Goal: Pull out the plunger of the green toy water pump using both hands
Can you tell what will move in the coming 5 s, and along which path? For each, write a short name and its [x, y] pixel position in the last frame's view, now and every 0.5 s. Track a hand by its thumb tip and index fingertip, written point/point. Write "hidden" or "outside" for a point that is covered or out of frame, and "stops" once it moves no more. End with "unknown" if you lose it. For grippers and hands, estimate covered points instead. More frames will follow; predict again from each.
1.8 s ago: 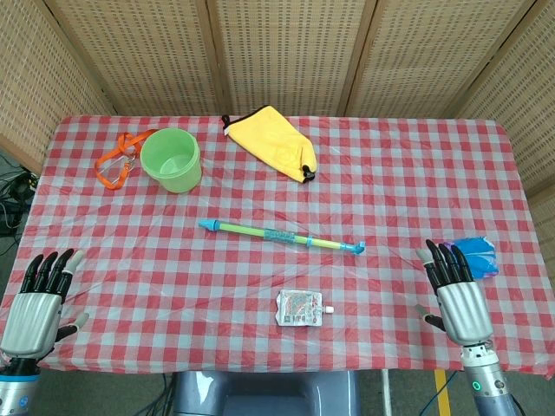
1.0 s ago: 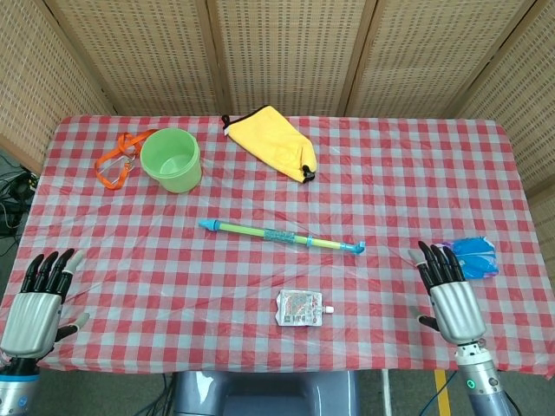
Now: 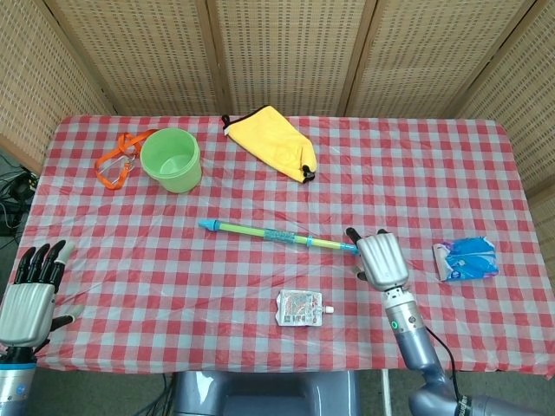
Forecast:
left robot hand: [82, 307]/[72, 244] [85, 303]/[76, 240] [86, 303]/[78, 240] [87, 302]/[79, 239] [88, 302]/[81, 239] [91, 301]/[85, 238] [105, 293]/[103, 230] [126, 278]/[130, 222] [164, 264]/[172, 221] [204, 256]/[212, 223] [223, 253]/[230, 222]
right robot hand: [355, 268]/[345, 232] [333, 262]/[324, 231] [332, 258]/[327, 232] [332, 254]/[329, 233] [331, 253]/[330, 235] [335, 253]/[333, 235] [338, 248]/[335, 231] [338, 247]/[336, 231] [337, 249]/[335, 234] stops

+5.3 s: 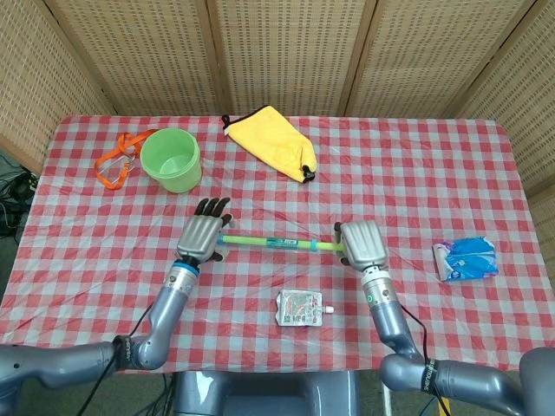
green and blue toy water pump: [287, 244] [287, 245] [289, 246] [287, 247] [284, 244] [274, 244] [269, 243] [268, 239] [274, 235] [280, 234] [287, 238]
left robot hand: [226, 251]/[234, 223] [232, 254]/[238, 227] [237, 255]/[244, 233] [239, 251]/[244, 234] [232, 248]/[236, 231] [214, 249]/[218, 231] [201, 251]/[204, 234] [192, 251]/[194, 233] [189, 248]/[191, 230] [190, 248]/[193, 229] [196, 250]/[198, 232]
right robot hand: [340, 253]/[338, 238] [340, 255]/[339, 239] [342, 256]/[340, 240] [341, 256]/[339, 241] [340, 254]/[338, 238] [337, 253]/[335, 237] [341, 247]/[340, 232] [351, 241]/[349, 227] [364, 236]/[365, 220] [374, 234]/[376, 219] [384, 237]/[385, 222]

